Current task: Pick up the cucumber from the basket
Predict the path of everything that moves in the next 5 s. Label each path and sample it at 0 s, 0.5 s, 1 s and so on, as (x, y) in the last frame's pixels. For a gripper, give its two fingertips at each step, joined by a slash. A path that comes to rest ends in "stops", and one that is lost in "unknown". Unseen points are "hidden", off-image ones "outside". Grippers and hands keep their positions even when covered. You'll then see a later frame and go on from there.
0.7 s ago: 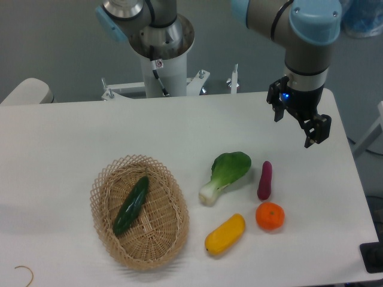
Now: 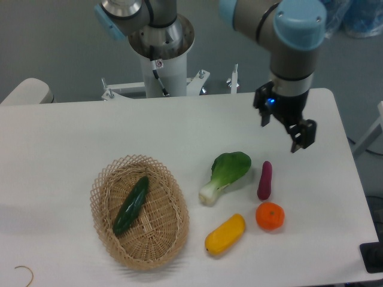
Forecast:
dark green cucumber: (131, 206) (131, 206) (131, 206) (131, 206) (131, 206) (131, 206) (131, 206) (131, 206) (160, 204) (194, 202) (254, 174)
gripper: (322, 144)/(299, 120) (253, 158)/(224, 139) (207, 162)/(180, 148) (189, 171)/(164, 156) (188, 179)/(163, 165) (186, 181)/(162, 167) (183, 181)/(160, 167) (176, 179)/(169, 175) (175, 184)/(168, 180) (222, 181)/(214, 177) (308, 154)/(300, 149)

